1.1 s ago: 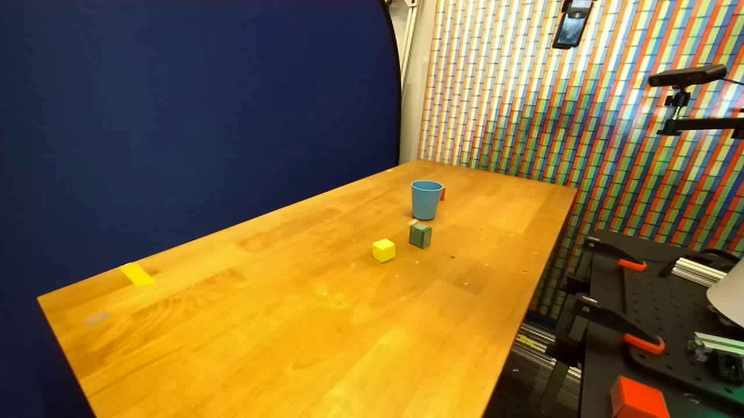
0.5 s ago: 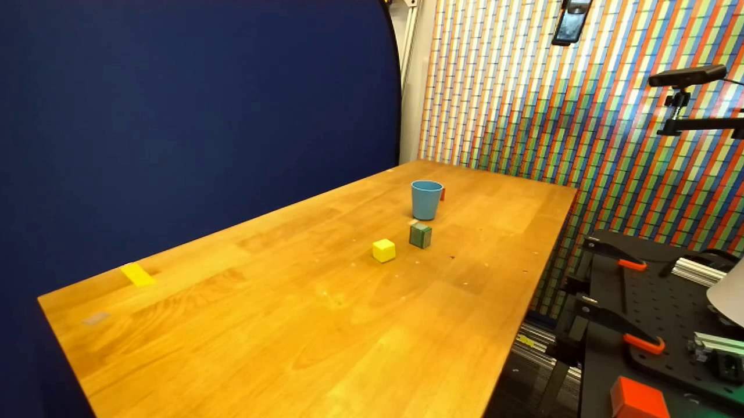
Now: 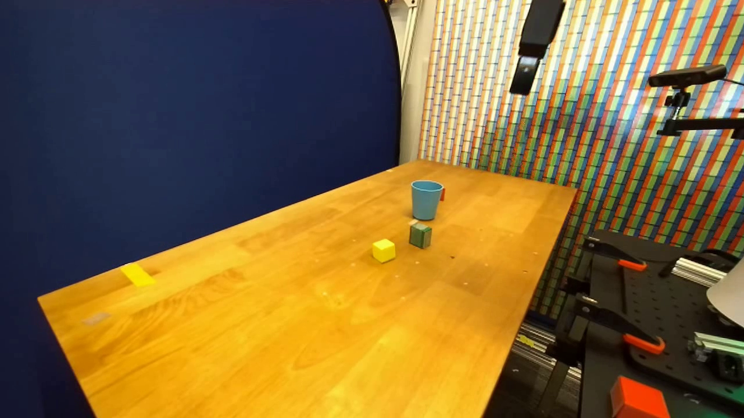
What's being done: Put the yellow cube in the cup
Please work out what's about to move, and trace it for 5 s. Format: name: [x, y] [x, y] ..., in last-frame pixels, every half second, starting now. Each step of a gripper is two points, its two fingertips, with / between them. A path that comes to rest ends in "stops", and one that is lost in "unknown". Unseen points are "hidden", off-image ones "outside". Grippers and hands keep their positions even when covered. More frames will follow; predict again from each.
yellow cube: [384, 251] [384, 251] [384, 251] [384, 251] [384, 251] [384, 251] [383, 249] [388, 227] [400, 185] [406, 163] hidden
gripper: [521, 88]/[517, 94] [455, 175]/[444, 189] [412, 216]/[398, 232] [401, 226]/[388, 243] [405, 228]/[391, 248] [402, 243]/[387, 265] [386, 250]/[377, 264] [391, 231]/[383, 240] [399, 174]/[390, 182] [421, 159]/[411, 167] [439, 157]/[421, 169]

